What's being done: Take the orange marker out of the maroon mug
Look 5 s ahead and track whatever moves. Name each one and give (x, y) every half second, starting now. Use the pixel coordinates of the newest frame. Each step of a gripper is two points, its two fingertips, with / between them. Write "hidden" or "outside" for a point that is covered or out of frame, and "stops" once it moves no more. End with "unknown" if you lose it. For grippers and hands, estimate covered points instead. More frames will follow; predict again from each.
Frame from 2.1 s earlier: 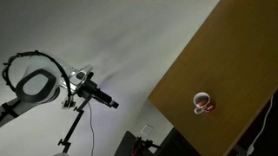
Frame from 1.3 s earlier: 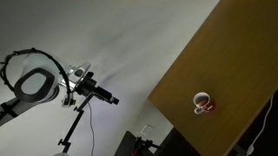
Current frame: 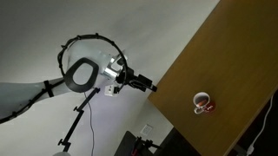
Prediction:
gripper: (156, 89)/(146, 90) (161, 92)/(150, 92) (168, 91)/(157, 90) (184, 91)/(169, 91) (197, 100)/(181, 98) (197, 104)/(181, 102) (198, 105)/(182, 103) (201, 109)/(185, 106) (201, 109)/(190, 107) (202, 108)/(193, 106) (204, 106)/(197, 105)

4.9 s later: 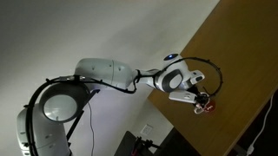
orange marker: (202, 103) (202, 103) (201, 103) (195, 100) (189, 97) (184, 94) (180, 92) (177, 90) (174, 89) (175, 92) (176, 94)
gripper: (204, 107)/(196, 105) (202, 105)/(197, 104) (200, 104)/(197, 104) (199, 104)/(197, 103) (192, 100)/(190, 100) (181, 95)/(178, 95) (174, 90)/(171, 91) (172, 89)/(170, 89) (174, 92)/(172, 92) (177, 95)/(172, 95) (176, 95)/(167, 94)

